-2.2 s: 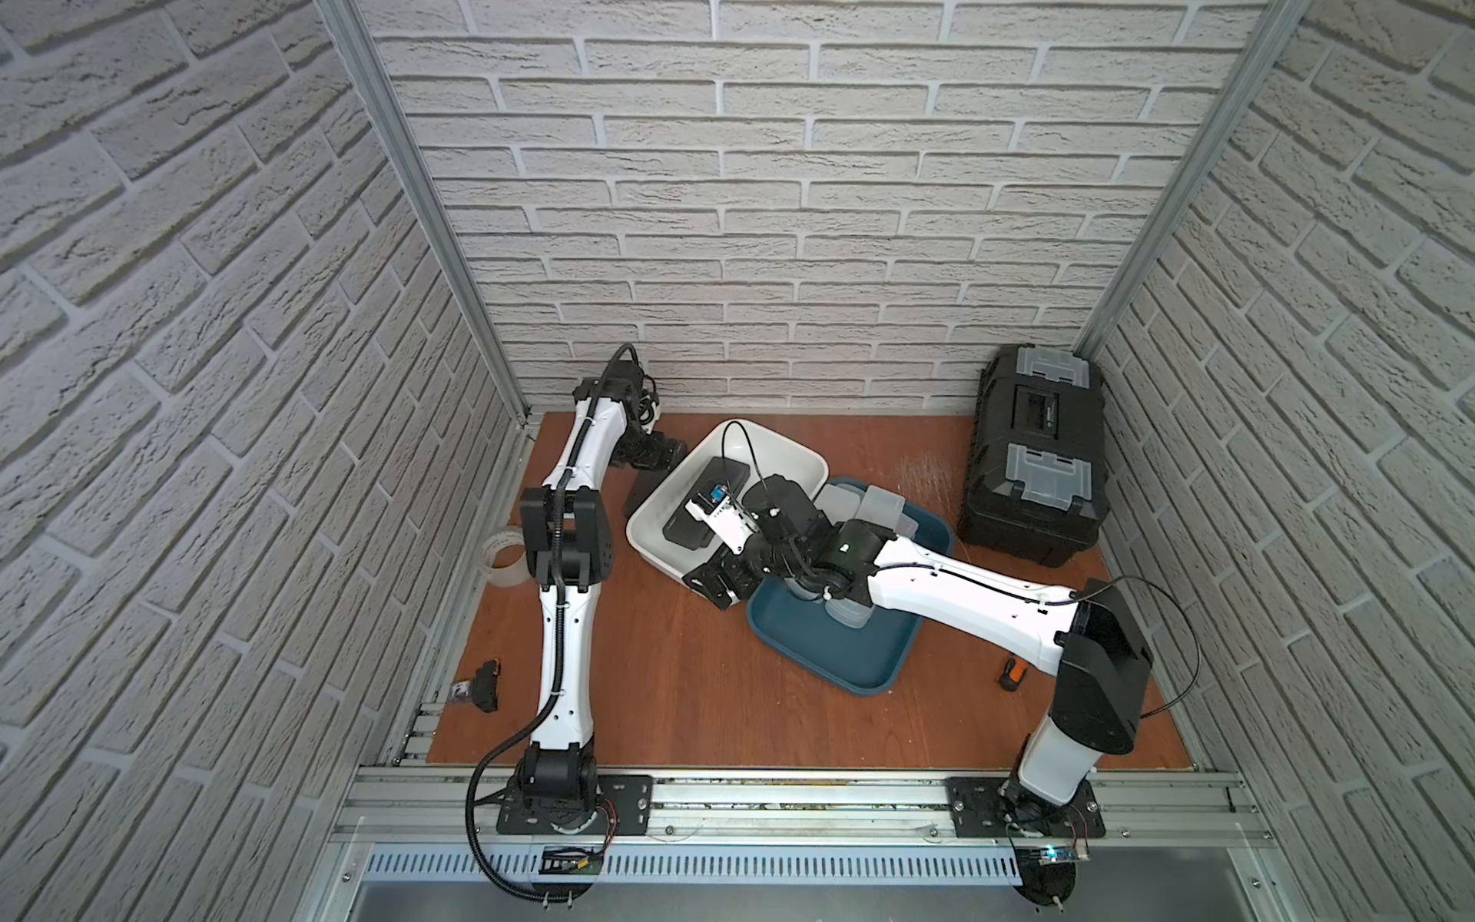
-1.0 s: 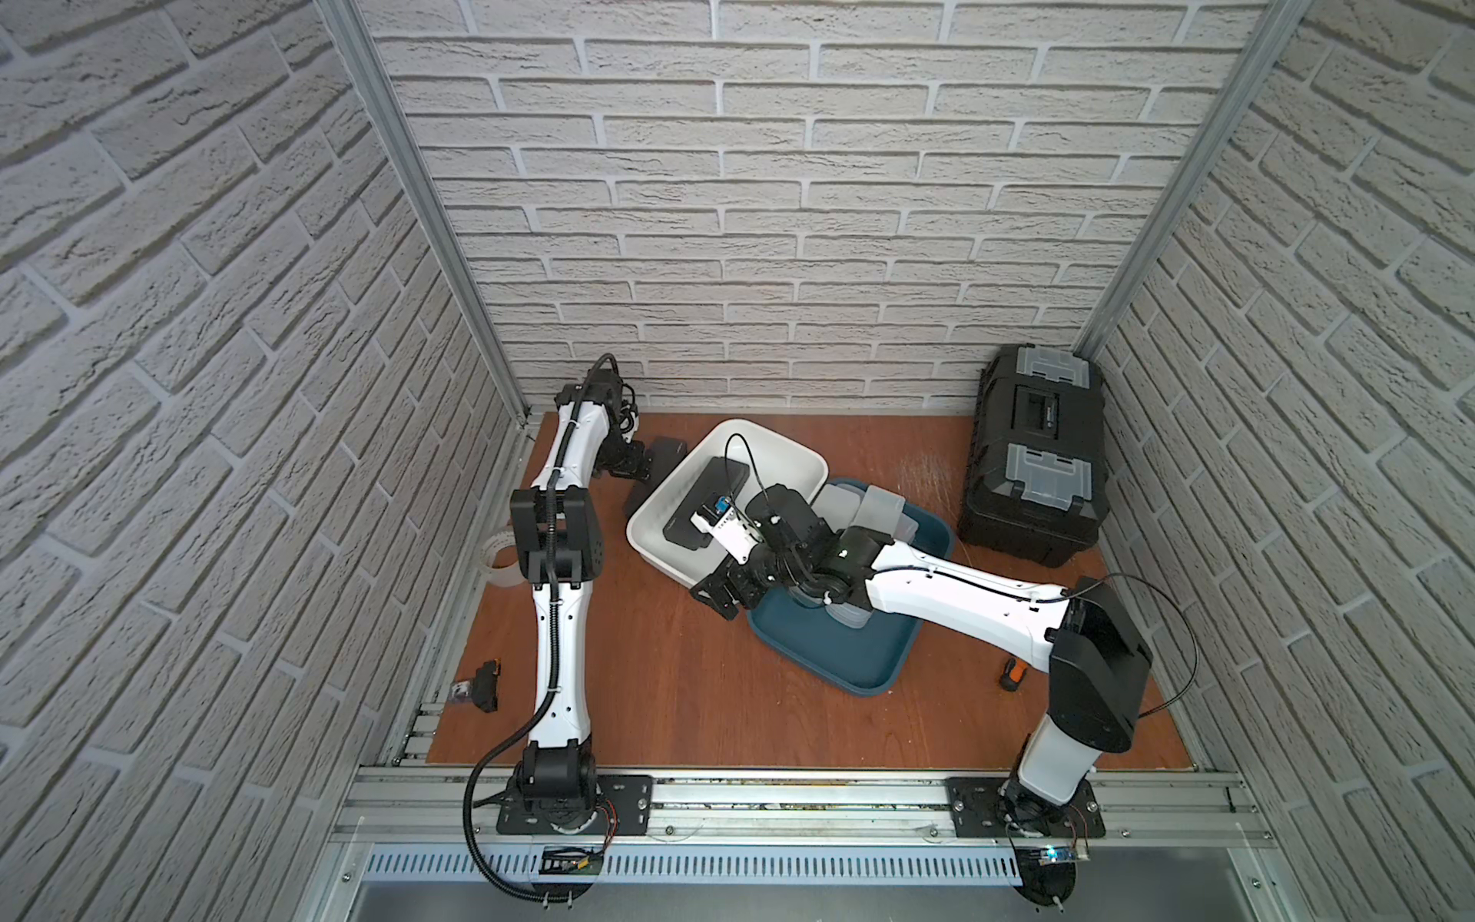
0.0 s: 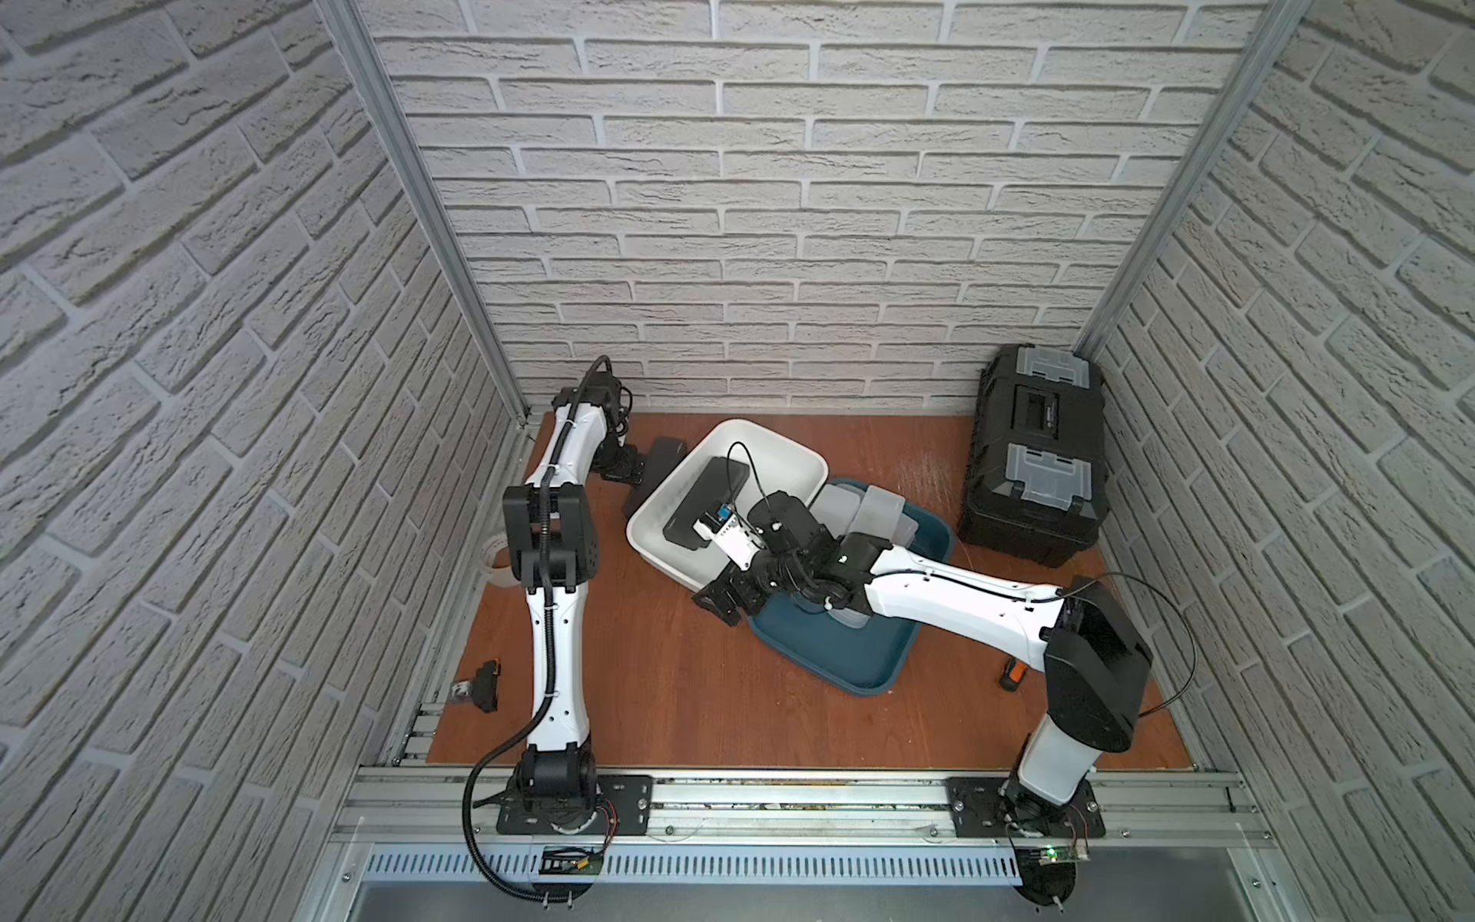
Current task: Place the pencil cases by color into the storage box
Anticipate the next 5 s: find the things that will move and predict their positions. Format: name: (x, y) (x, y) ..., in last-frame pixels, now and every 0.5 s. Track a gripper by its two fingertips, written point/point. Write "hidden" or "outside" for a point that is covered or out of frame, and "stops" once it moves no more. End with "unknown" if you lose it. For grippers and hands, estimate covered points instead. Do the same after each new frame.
black pencil case: (705, 500) (705, 500) (705, 500) (713, 504) (723, 510) (733, 515) stops
white storage box: (726, 507) (726, 507) (726, 507) (735, 512) (745, 518) (756, 524) stops
teal storage box: (850, 585) (850, 585) (850, 585) (860, 589) (873, 594) (885, 598) stops
translucent white pencil case: (821, 539) (821, 539) (821, 539) (829, 542) (840, 546) (851, 550) stops
translucent white pencil case: (867, 542) (867, 542) (867, 542) (876, 545) (889, 549) (901, 552) stops
translucent white pencil case: (871, 572) (871, 572) (871, 572) (881, 575) (893, 579) (906, 582) stops
robot's left gripper: (587, 478)/(634, 486) (571, 465)/(621, 468) (591, 461)/(639, 461) (614, 479)/(659, 479) (632, 474)/(677, 476) (650, 483)/(695, 487) (633, 470)/(680, 475) (627, 470)/(673, 476) (626, 483)/(673, 492) (629, 485)/(675, 495) (628, 501)/(672, 507)

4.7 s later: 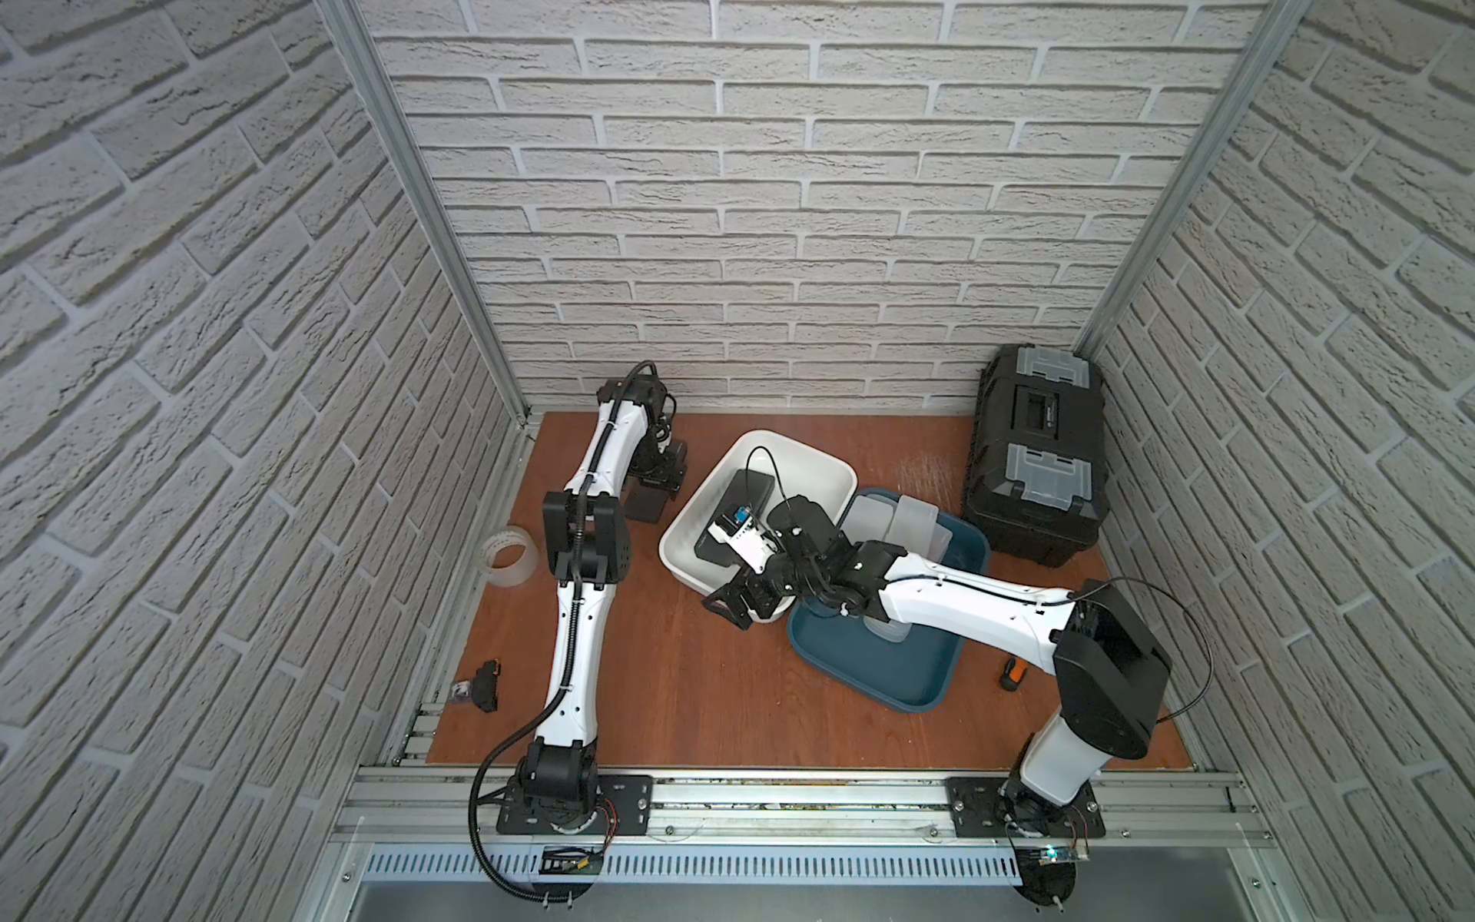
black pencil case: (654, 477) (657, 479) (640, 490) (622, 501) (608, 509) (608, 509) (608, 509) (608, 509) (610, 504) (613, 495) (642, 477)
robot's left gripper: (627, 488)/(674, 497) (631, 507)/(668, 512) (627, 519)/(662, 524) (607, 536)/(645, 539) (584, 543)/(624, 543) (576, 537)/(627, 539) (580, 514)/(630, 515) (587, 527)/(633, 527) (593, 531)/(629, 530) (593, 522)/(630, 521) (615, 488)/(653, 492)
robot's right gripper: (706, 602)/(736, 562) (705, 603)/(735, 563) (707, 604)/(736, 562) (707, 604)/(736, 562) (713, 606)/(741, 563) (712, 605)/(741, 562) (713, 605)/(742, 562) (715, 606)/(745, 564) (726, 613)/(756, 570) (742, 614)/(776, 576) (763, 597)/(805, 563)

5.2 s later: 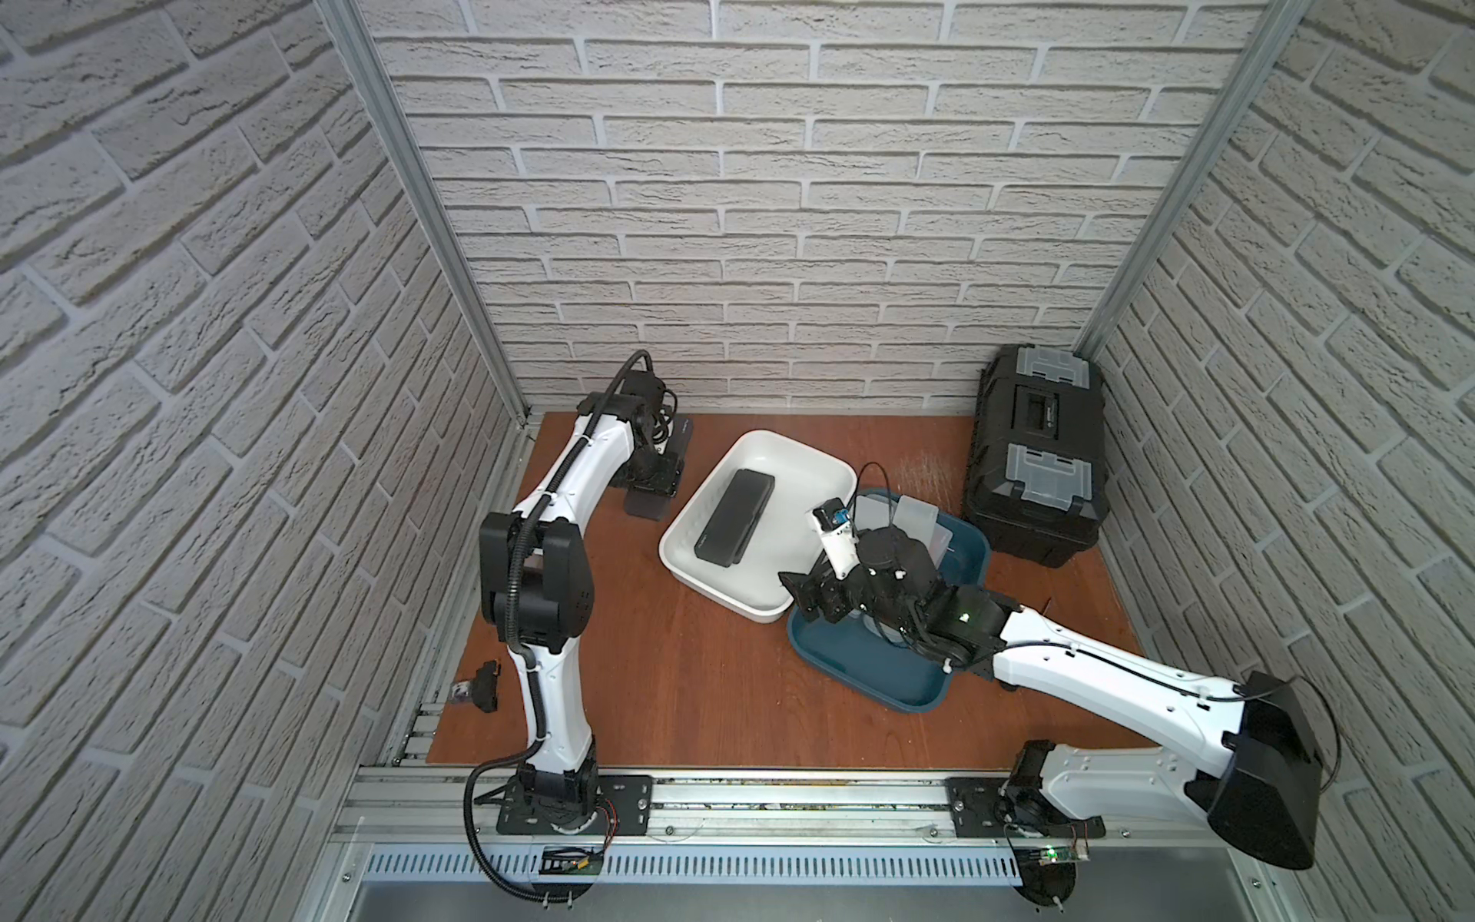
black pencil case: (659, 468) (718, 482) (762, 514) (781, 542) stops
robot's left gripper: (635, 485)/(673, 492) (693, 495)/(730, 507) (736, 528)/(772, 541) (755, 553)/(790, 567) (754, 560)/(789, 574) (759, 533)/(806, 551) (699, 463)/(753, 472) (608, 450)/(667, 445) (568, 473)/(627, 467) (555, 491)/(611, 481) (568, 507)/(623, 503)
robot's right gripper: (780, 576)/(826, 543) (810, 583)/(857, 549) (817, 595)/(863, 559) (809, 604)/(853, 567) (803, 607)/(846, 569) (808, 600)/(853, 562) (824, 574)/(874, 537) (793, 497)/(843, 473) (890, 477)/(950, 464) (929, 511)/(994, 505) (947, 535)/(1006, 537)

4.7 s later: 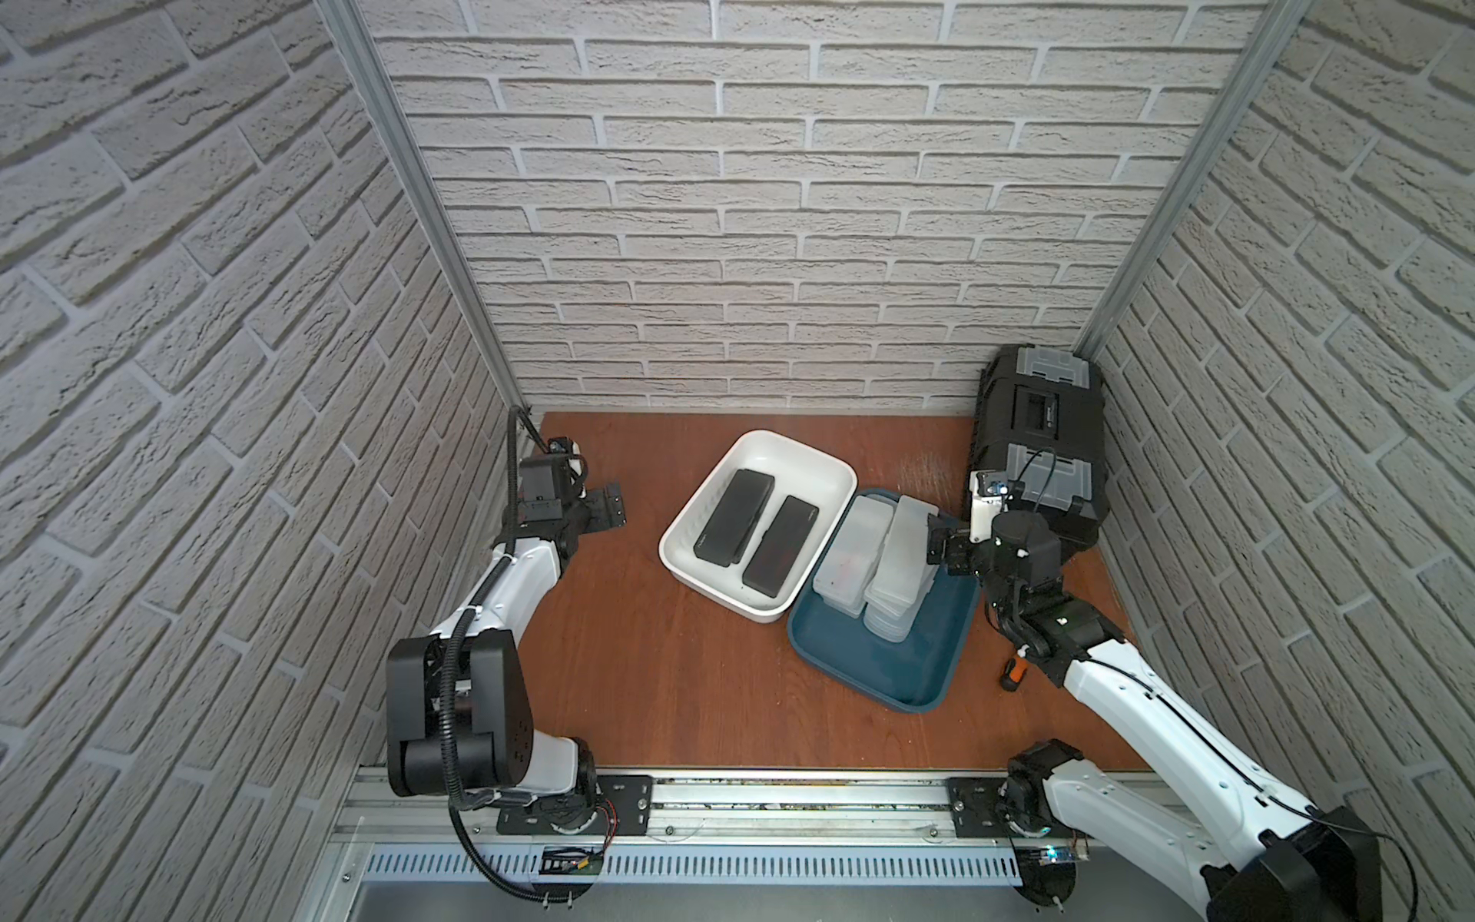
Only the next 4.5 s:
robot's left gripper: (560, 505)/(615, 496) (573, 501)/(628, 499) (576, 515)/(631, 513) (574, 517)/(630, 517) (550, 533)/(606, 528) stops
robot's right gripper: (931, 517)/(995, 512) (946, 536)/(1004, 539) (951, 538)/(1005, 545) (957, 532)/(1012, 541) (966, 532)/(1021, 543) (958, 526)/(1015, 534) (947, 534)/(1005, 538) stops

